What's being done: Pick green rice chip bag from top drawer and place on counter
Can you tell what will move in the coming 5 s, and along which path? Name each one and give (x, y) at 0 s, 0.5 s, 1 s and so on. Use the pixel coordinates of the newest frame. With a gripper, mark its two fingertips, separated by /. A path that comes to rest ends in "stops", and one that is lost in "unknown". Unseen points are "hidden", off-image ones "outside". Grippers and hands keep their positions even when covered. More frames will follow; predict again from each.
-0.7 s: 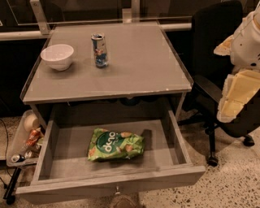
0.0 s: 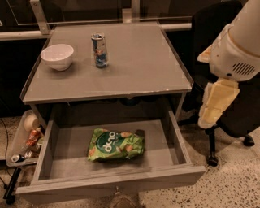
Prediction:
robot gripper: (205, 126)/(199, 59) (192, 134)/(187, 69) (179, 143)/(175, 80) (161, 148)/(160, 92) (143, 154)/(146, 105) (129, 158)/(134, 115) (121, 161)/(126, 121) (116, 164)/(121, 127) (116, 166)/(121, 131) (117, 166)/(122, 134) (117, 162)/(121, 141)

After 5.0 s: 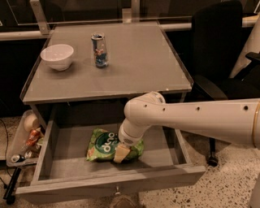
green rice chip bag: (115, 145) (115, 145) (123, 141) (136, 133) (148, 115) (148, 89) (145, 76) (141, 71) (139, 68) stops
robot gripper: (117, 162)/(121, 141) (119, 156)/(121, 145) (128, 149)/(130, 142) (141, 141)/(143, 134) (154, 124)/(155, 117) (153, 98)/(155, 91) (150, 85)/(151, 78) (144, 78)/(146, 72) (142, 76)/(144, 70) stops

